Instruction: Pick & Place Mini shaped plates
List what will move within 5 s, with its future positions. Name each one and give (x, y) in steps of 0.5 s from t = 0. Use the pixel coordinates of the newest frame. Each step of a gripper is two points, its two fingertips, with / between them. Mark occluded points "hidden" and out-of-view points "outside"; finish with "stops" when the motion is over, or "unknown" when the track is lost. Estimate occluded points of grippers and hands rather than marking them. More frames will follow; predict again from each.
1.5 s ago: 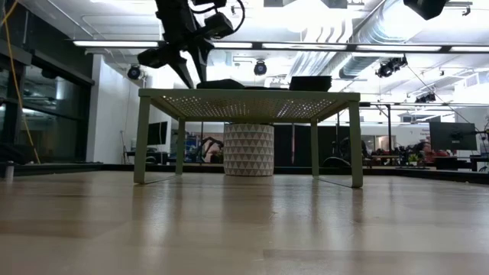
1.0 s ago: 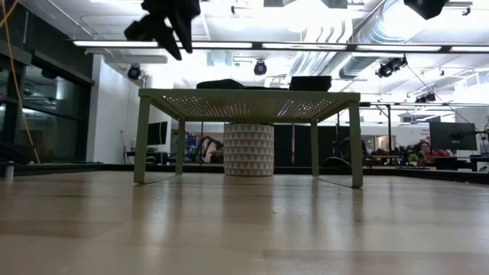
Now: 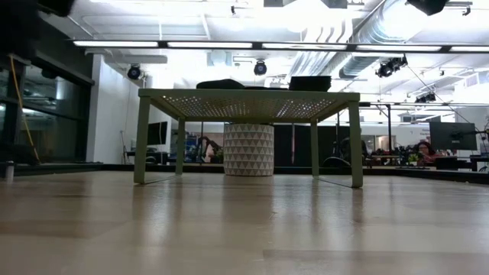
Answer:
robot's left gripper: (37, 56)/(44, 39) outside outside outside outside outside outside outside outside outside outside
robot's right gripper: outside outside outside outside outside outside outside outside outside outside outside/(376, 1)

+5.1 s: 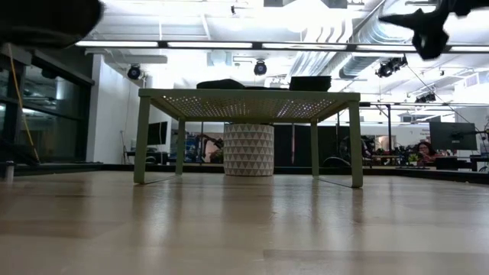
small dark shaped plate: (47, 17) (119, 8) (191, 0) (227, 26) (225, 46) (223, 66) (222, 86) stops
robot's left gripper: (15, 34)/(15, 34) (95, 12)/(95, 12) (176, 7)/(176, 7) (204, 33)/(204, 33) (193, 52)/(193, 51) (197, 78)/(197, 78) (199, 83)/(199, 83) (199, 83)/(200, 82) (196, 84)/(202, 80) (196, 53)/(201, 48) (229, 11)/(232, 3)
robot's right gripper: outside/(378, 13) (392, 13)/(386, 36) (377, 47)/(371, 68) (376, 77)/(372, 92) stops

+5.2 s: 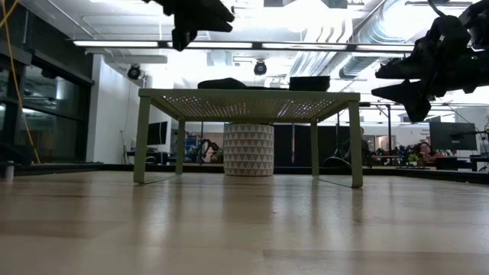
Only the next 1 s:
robot's left gripper: (228, 28)/(230, 20) (181, 15)/(178, 6) (130, 40)/(125, 31)

